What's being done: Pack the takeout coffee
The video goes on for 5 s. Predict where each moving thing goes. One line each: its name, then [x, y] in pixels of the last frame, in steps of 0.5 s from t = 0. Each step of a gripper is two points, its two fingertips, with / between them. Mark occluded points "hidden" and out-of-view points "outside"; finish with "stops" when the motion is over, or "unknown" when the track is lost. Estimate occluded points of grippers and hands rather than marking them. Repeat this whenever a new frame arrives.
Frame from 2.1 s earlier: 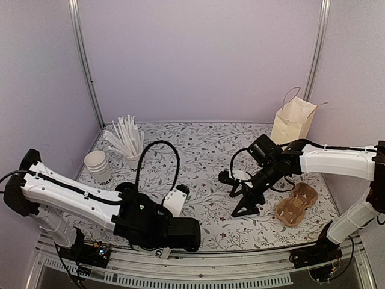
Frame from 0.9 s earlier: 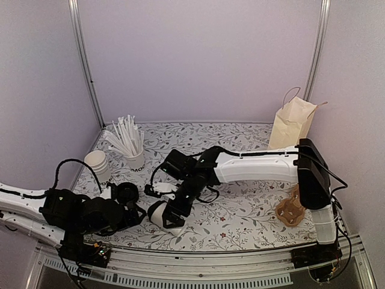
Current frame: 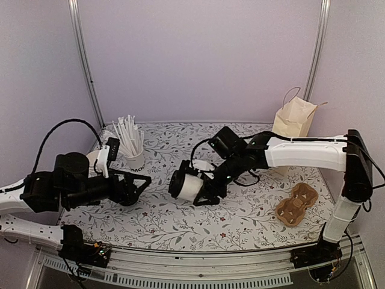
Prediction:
white coffee cup with black lid: [189, 187] [196, 190] [194, 189] [195, 189] [193, 184] [184, 167] [180, 153] [181, 151] [182, 149] stops
robot's left gripper: [132, 176]/[152, 181] [176, 176]/[192, 194] [170, 165]/[183, 180] [174, 175]/[187, 190] [178, 175]/[190, 187] [169, 153]/[184, 160] [172, 136]/[186, 143] [174, 134]/[190, 141] [171, 125]/[191, 134] [105, 111]/[128, 112] [97, 155]/[106, 156]
robot's right gripper: [194, 205]/[197, 190] [200, 208]/[197, 190] [200, 208]/[197, 189] [200, 208]/[197, 189] [202, 207]/[199, 186] [223, 184]/[226, 162] [225, 187]/[228, 165] [225, 190]/[228, 168] [229, 184]/[232, 162] [236, 180]/[242, 158] [237, 181]/[242, 158]

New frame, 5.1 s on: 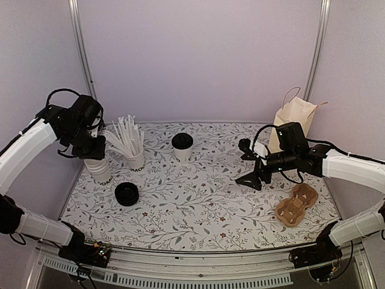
white paper cup: [97, 164] [97, 164] [98, 165] [97, 165] [90, 163] [90, 163] [91, 163] [91, 162] [88, 162] [94, 164] [97, 165]
stack of white paper cups: [99, 170] [99, 170] [100, 170] [99, 170] [92, 167] [92, 167] [94, 168] [94, 167] [90, 167] [97, 169] [101, 169]
robot's left gripper: [96, 156]/[104, 157] [97, 158]/[104, 159] [101, 160]/[107, 161] [104, 161]/[104, 161] [98, 154]/[98, 154] [97, 157]/[97, 157] [98, 154]/[98, 154] [100, 154]/[100, 154] [95, 151]/[95, 151] [99, 153]/[99, 153] [103, 154]/[104, 154]

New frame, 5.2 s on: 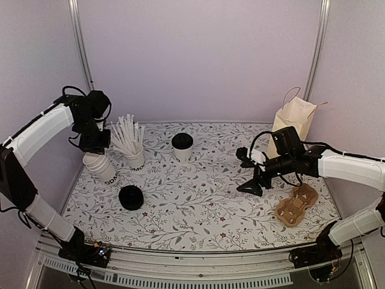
white paper cup: [98, 165] [88, 162] [96, 135] [148, 121] [191, 175] [200, 191] [207, 199] [212, 204] stops
stack of white paper cups: [102, 170] [96, 175] stops
robot's left gripper: [103, 153]/[103, 153] [95, 153]/[95, 153] [93, 130]/[93, 130] [148, 112]/[148, 112] [200, 172]/[200, 172] [208, 187]/[209, 188] [213, 187]/[217, 192] [151, 176]/[163, 182] [109, 185]/[124, 186] [117, 189]/[126, 189] [120, 190]/[121, 190]
robot's right gripper: [238, 189]/[242, 166] [238, 190]/[242, 167] [238, 190]/[242, 168] [239, 189]/[244, 166] [245, 174]/[256, 152] [252, 164]/[265, 143] [252, 164]/[265, 143] [251, 165]/[264, 144] [251, 167]/[263, 146] [250, 169]/[262, 148] [249, 171]/[260, 149]

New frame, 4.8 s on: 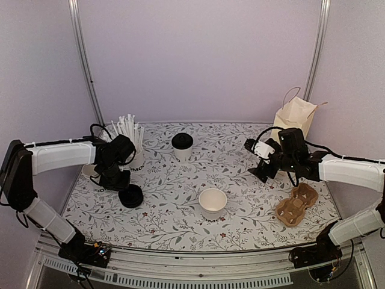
black cup lid: [131, 194] [132, 194] [132, 194] [132, 193] [128, 180] [157, 143] [180, 122] [199, 107] [204, 103] [204, 103] [204, 109]
robot's left gripper: [119, 190]/[122, 190] [117, 190]/[123, 190] [118, 192]/[124, 193] [121, 194]/[124, 194] [117, 181]/[118, 181] [148, 153]/[149, 152] [195, 113]/[196, 113] [206, 106]/[206, 105] [209, 107]/[209, 106] [209, 106]/[209, 106] [208, 113]/[208, 108]
robot's right gripper: [249, 170]/[261, 148] [249, 171]/[260, 149] [249, 171]/[260, 150] [249, 172]/[260, 151] [249, 173]/[260, 152] [243, 154]/[250, 130] [230, 113]/[231, 88] [214, 118]/[213, 95] [211, 120]/[209, 98] [207, 116]/[207, 98] [204, 115]/[205, 100]

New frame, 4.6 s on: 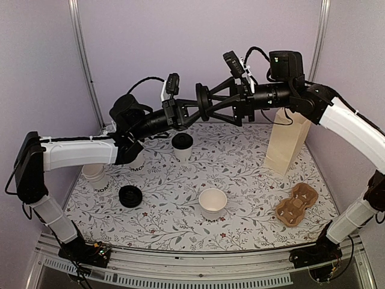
black cup lid: [204, 102] [204, 111] [210, 142] [205, 188] [209, 193] [212, 198] stops
robot's left gripper: [209, 105]/[209, 105] [200, 117]/[203, 112] [154, 103]/[175, 105] [137, 111]/[158, 117] [139, 111]/[160, 118] [140, 111]/[161, 118] [142, 112]/[162, 119] [143, 113]/[163, 120] stops
robot's right gripper: [206, 113]/[206, 97] [207, 121]/[208, 106] [218, 156]/[217, 137] [212, 197]/[207, 177] [219, 204]/[213, 186] stops

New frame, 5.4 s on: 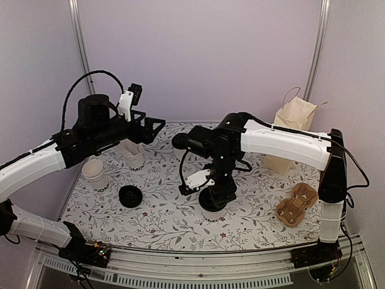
robot's left gripper: [145, 115]/[164, 122] [145, 116]/[165, 124] [146, 117]/[165, 124] [152, 121]/[170, 126] [178, 168]/[194, 167] [190, 190]/[206, 188] [195, 196]/[209, 194] [198, 197]/[209, 195] [201, 198]/[207, 196] [203, 197]/[207, 195] [207, 193]/[212, 192]
robot's right gripper: [218, 207]/[212, 188] [220, 208]/[214, 189] [221, 211]/[213, 188] [223, 207]/[214, 182] [237, 175]/[239, 155] [234, 200]/[236, 188] [229, 197]/[229, 189] [226, 198]/[227, 192] [226, 199]/[226, 195] stops

